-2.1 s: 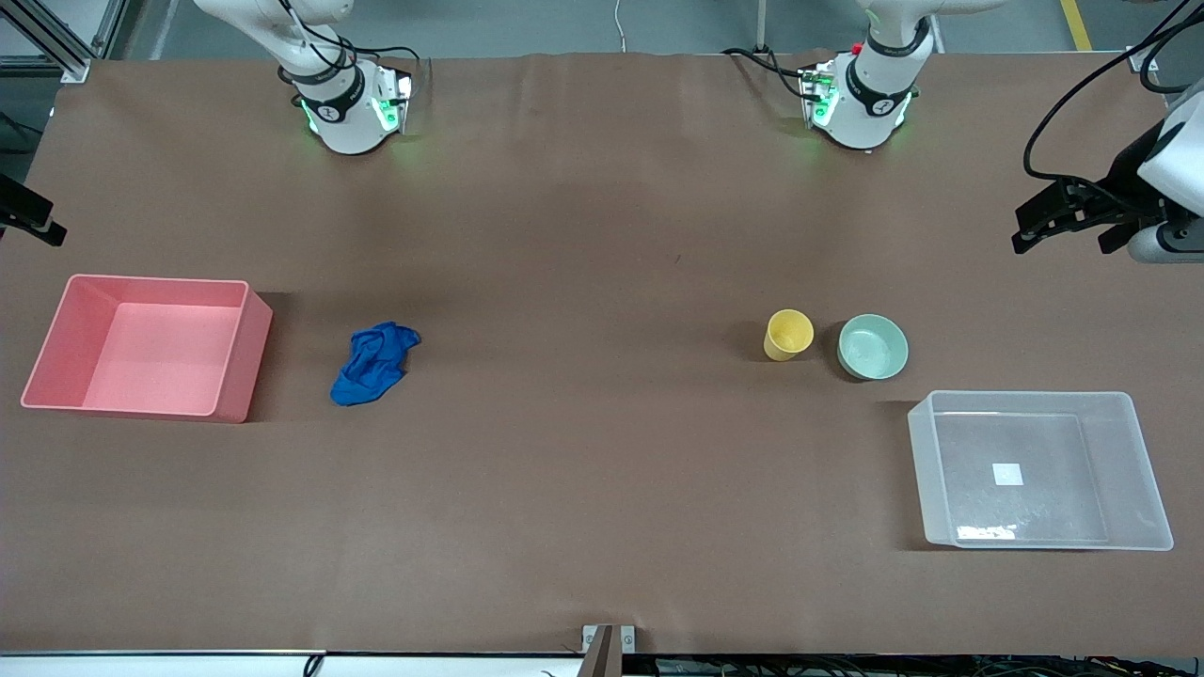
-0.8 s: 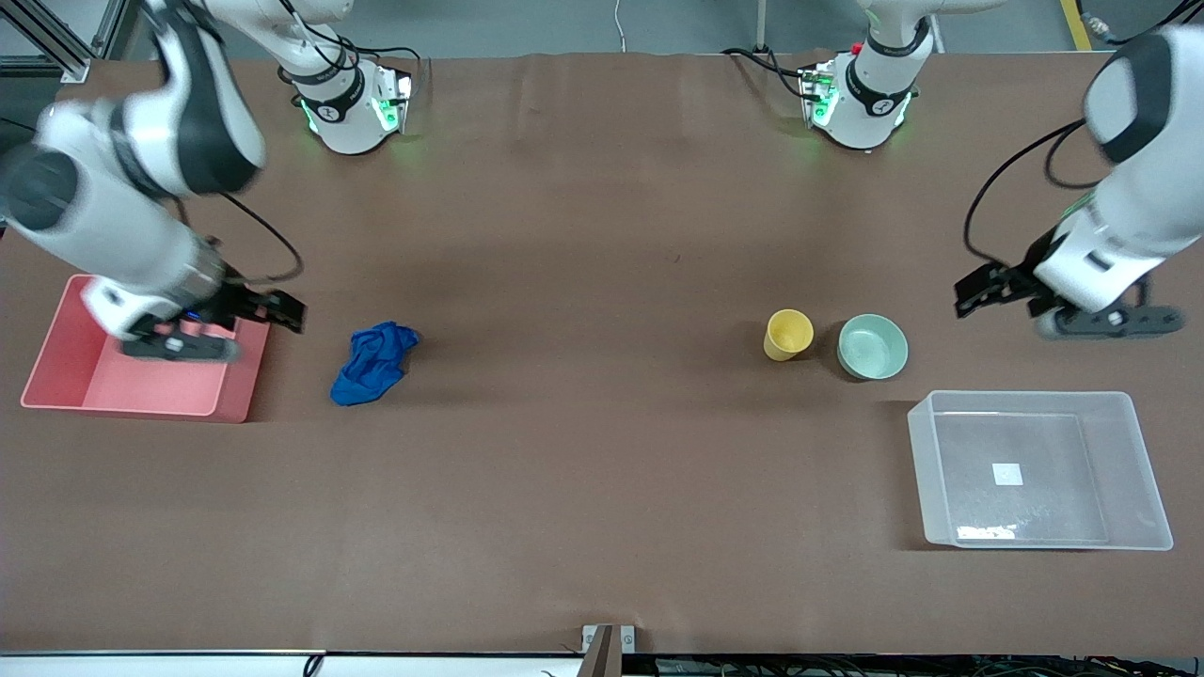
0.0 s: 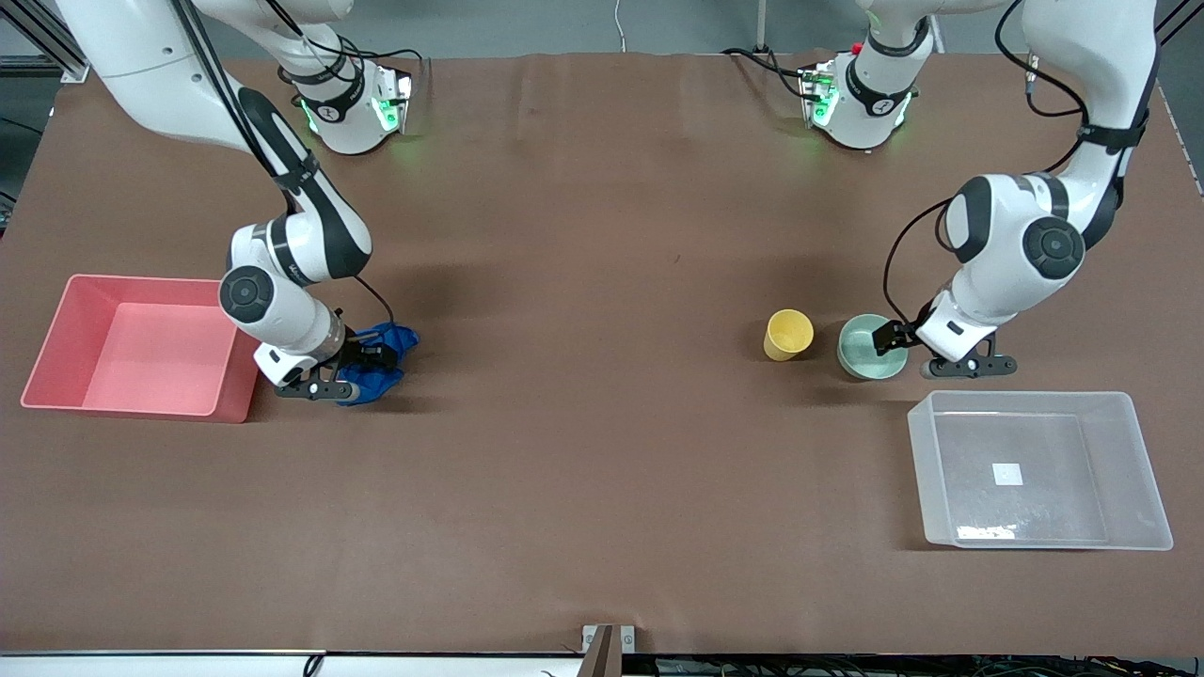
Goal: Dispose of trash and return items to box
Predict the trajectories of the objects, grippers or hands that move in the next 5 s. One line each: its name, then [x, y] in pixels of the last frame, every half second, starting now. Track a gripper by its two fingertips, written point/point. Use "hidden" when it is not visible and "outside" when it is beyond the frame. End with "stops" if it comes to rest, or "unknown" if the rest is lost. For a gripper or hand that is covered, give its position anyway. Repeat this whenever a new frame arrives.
crumpled blue cloth: [374, 361] [378, 363] [373, 358] [256, 348] [136, 339] [161, 349] [192, 359] stops
mint green bowl: [873, 346] [873, 346] [869, 346] [913, 376] [958, 408] [975, 452] [987, 493] stops
robot's left gripper: [880, 352]/[930, 350] [869, 355]/[916, 353] [874, 356]/[898, 355] [903, 369]/[905, 369] [985, 412]/[988, 412] [1038, 490]/[1040, 490] [1019, 500]/[1023, 500] [1005, 500]/[1026, 501] [1040, 458]/[1108, 467] [922, 337]/[984, 345] [816, 326]/[868, 333]
robot's right gripper: [345, 366]/[390, 366] [365, 371]/[379, 371] [362, 367]/[368, 367] [213, 338]/[221, 338] [116, 346]/[124, 345] [154, 350]/[180, 346] [92, 340]/[152, 338] [7, 259]/[83, 270] outside/[36, 231] stops

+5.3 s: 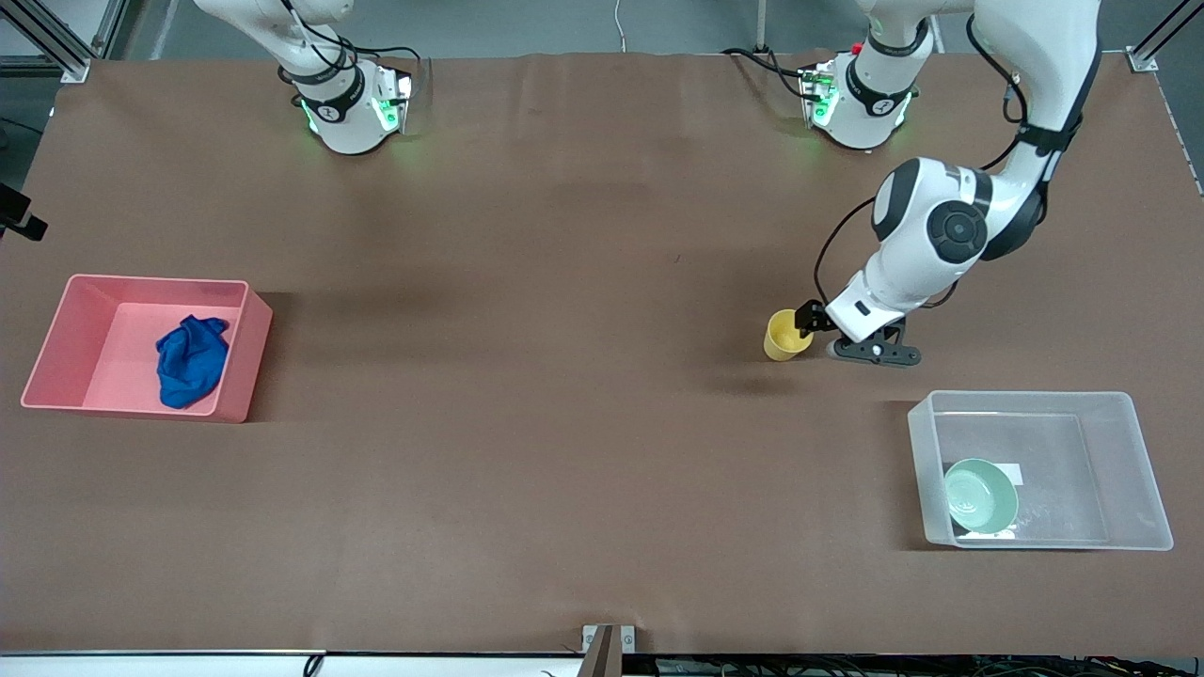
yellow cup: [788, 335] [788, 335] [785, 331] [855, 378] [913, 419] [943, 447] [973, 475] [984, 489] stops
robot's left gripper: [803, 334]/[851, 340] [786, 333]/[821, 338] [800, 338]/[801, 338] [841, 374]/[843, 374] [967, 449]/[969, 449] [1025, 491]/[1027, 491] [1018, 492]/[1021, 492] [1001, 504]/[1030, 508] [1015, 474]/[1083, 486] [999, 372]/[1075, 385] [1025, 296]/[1110, 309]

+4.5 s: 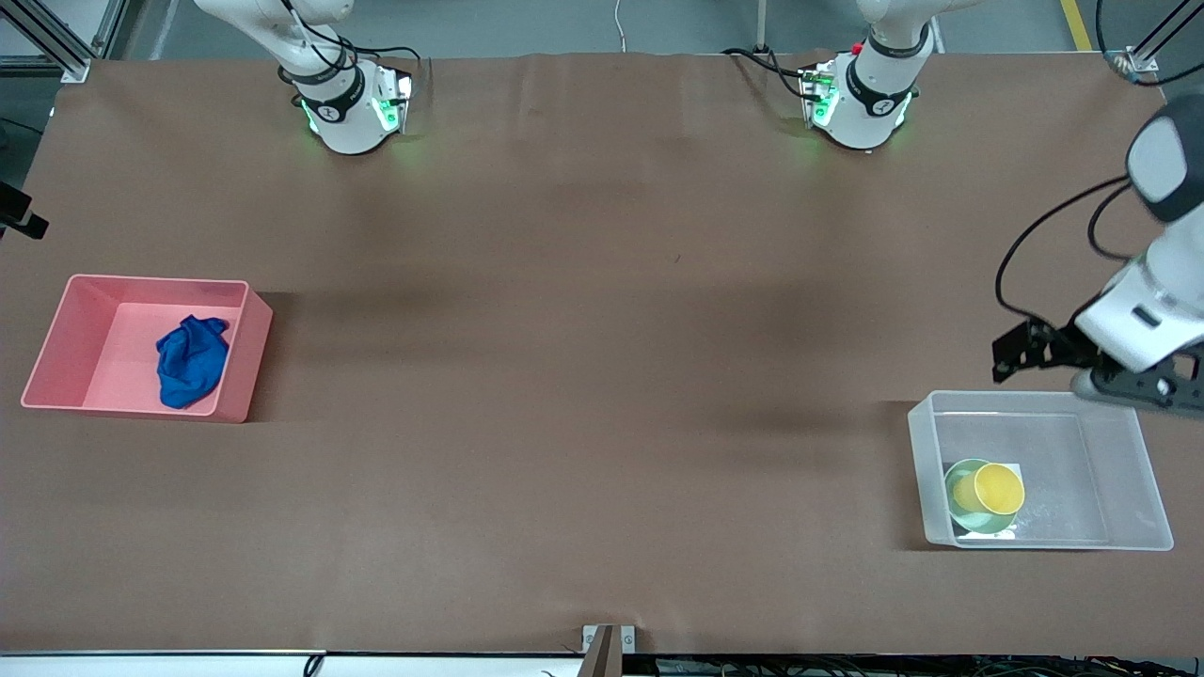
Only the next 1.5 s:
robot's left gripper: [999, 376]/[1074, 389] [1024, 300]/[1109, 313] [1046, 246]/[1137, 256] [1045, 210]/[1133, 217]

